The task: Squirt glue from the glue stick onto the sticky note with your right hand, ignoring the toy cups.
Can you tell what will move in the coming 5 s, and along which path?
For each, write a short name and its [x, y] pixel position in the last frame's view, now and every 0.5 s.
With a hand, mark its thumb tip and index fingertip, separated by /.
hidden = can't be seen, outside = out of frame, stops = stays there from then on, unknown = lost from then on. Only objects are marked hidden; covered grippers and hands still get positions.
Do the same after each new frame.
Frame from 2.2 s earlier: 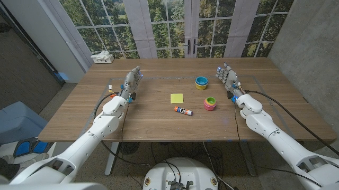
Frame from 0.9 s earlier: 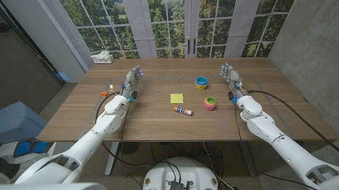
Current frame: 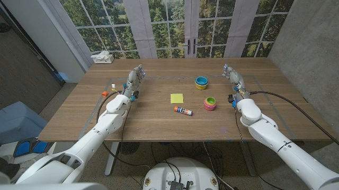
right robot hand: [227, 67]/[226, 65] [225, 69]/[224, 65] [223, 69]/[222, 66] [218, 67]/[221, 65] [213, 66]/[217, 64] [208, 67]/[213, 64] [204, 69]/[209, 65] [201, 71]/[206, 66] [198, 72]/[202, 68] [193, 74]/[199, 68] [189, 76]/[195, 69]

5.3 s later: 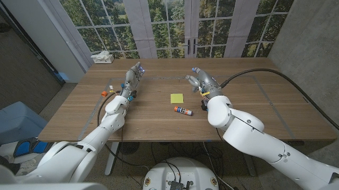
right robot hand: [186, 77]/[193, 69] [181, 83]/[189, 73] [175, 90]/[182, 80] [172, 92]/[177, 84] [170, 97]/[175, 89] [177, 97]/[184, 89] [177, 100]/[184, 92] [176, 102]/[183, 94] [175, 104]/[181, 97] [174, 106]/[180, 100] [174, 108]/[179, 102]

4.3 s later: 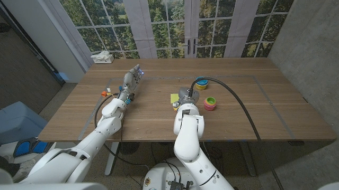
right robot hand: [174, 105]/[180, 99] [174, 107]/[179, 101] [175, 109]/[179, 103] [176, 111]/[179, 106] [178, 112]/[179, 107] [179, 112]/[180, 108] [179, 112]/[180, 108] [179, 112]/[180, 108] [179, 112]/[180, 108] [180, 112]/[180, 108] [182, 111]/[182, 106]

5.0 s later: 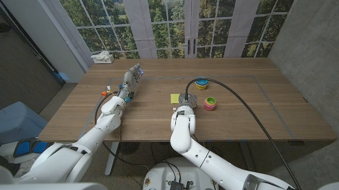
orange and white glue stick: hidden hidden [191, 110] [191, 109] [191, 107] [192, 104] [193, 102] [192, 100] [191, 100] [191, 99] [189, 97]
left robot hand: [131, 71]/[139, 64] [132, 70]/[140, 63] [132, 71]/[140, 64] [133, 70]/[141, 64] [133, 70]/[141, 63] [135, 70]/[144, 63] [138, 69]/[145, 61] [142, 70]/[148, 62] [148, 71]/[150, 63] [154, 72]/[153, 65] [156, 75]/[154, 68]
right robot hand: [182, 111]/[182, 106] [184, 110]/[184, 105] [186, 110]/[185, 105] [186, 109]/[185, 103] [186, 108]/[186, 100] [189, 105]/[186, 97] [190, 102]/[187, 94] [190, 100]/[187, 93] [189, 98]/[186, 92] [189, 97]/[186, 91] [188, 95]/[185, 88]

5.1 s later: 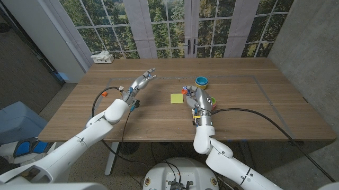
orange and white glue stick: [189, 97] [187, 95] [187, 95] [187, 95] [188, 94] [187, 94] [187, 93] [186, 91] [184, 90] [182, 89] [181, 88]
left robot hand: [156, 76]/[155, 69] [159, 80]/[157, 72] [161, 84]/[160, 76] [163, 87]/[162, 79] [166, 91]/[165, 82] [168, 93]/[167, 85] [169, 94]/[168, 86] [170, 96]/[170, 88] [170, 98]/[171, 91] [171, 100]/[172, 93] [173, 102]/[174, 95]
right robot hand: [188, 95]/[184, 88] [186, 93]/[183, 85] [187, 93]/[184, 85] [187, 93]/[184, 85] [187, 93]/[184, 85] [187, 93]/[184, 85] [185, 92]/[183, 83] [184, 90]/[182, 82] [182, 89]/[181, 80] [180, 88]/[179, 79] [180, 88]/[178, 78]

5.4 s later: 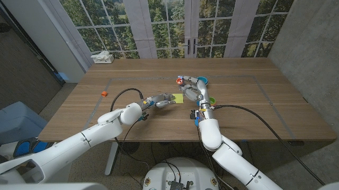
right robot hand: [180, 87]/[179, 77] [179, 86]/[179, 77] [179, 87]/[179, 77] [179, 88]/[179, 79] [179, 88]/[179, 79] [178, 89]/[179, 80] [178, 89]/[179, 80] [179, 90]/[180, 81] [179, 90]/[180, 82] stops

